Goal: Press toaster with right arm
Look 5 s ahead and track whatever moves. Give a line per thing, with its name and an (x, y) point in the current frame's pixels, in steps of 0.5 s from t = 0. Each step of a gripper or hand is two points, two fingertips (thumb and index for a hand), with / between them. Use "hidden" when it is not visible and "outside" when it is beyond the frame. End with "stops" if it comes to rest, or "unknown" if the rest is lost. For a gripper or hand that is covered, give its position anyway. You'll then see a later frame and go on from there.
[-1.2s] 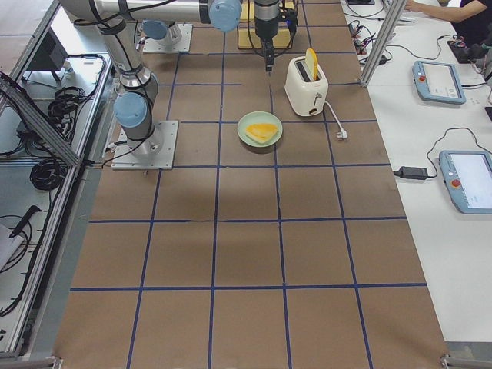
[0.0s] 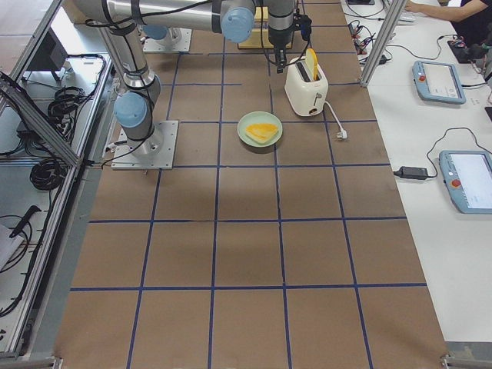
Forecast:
robot gripper: (278, 73)/(281, 73) (295, 81)/(298, 81) (311, 90)/(314, 90) (319, 96)/(321, 96) (319, 99)/(321, 99) (319, 103)/(321, 103) (318, 107)/(321, 107) (318, 109)/(321, 109) (318, 109)/(321, 109) (315, 99)/(317, 99) (310, 87)/(312, 87)
human hand: (407, 3)/(403, 7) (414, 3)/(412, 7) (421, 2)/(421, 7) (424, 2)/(425, 7) (424, 2)/(424, 7) outside outside outside outside outside outside

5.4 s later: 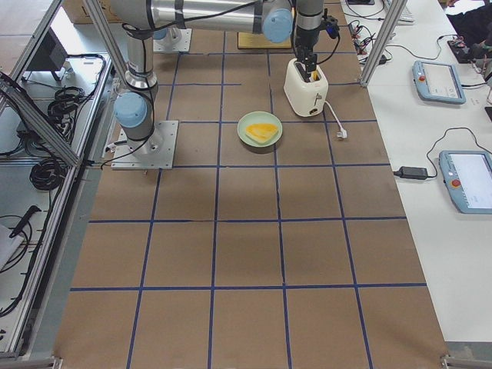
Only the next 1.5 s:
robot gripper: (307, 78)/(309, 78) (294, 73)/(296, 73) (281, 69)/(283, 69) (271, 66)/(274, 66)

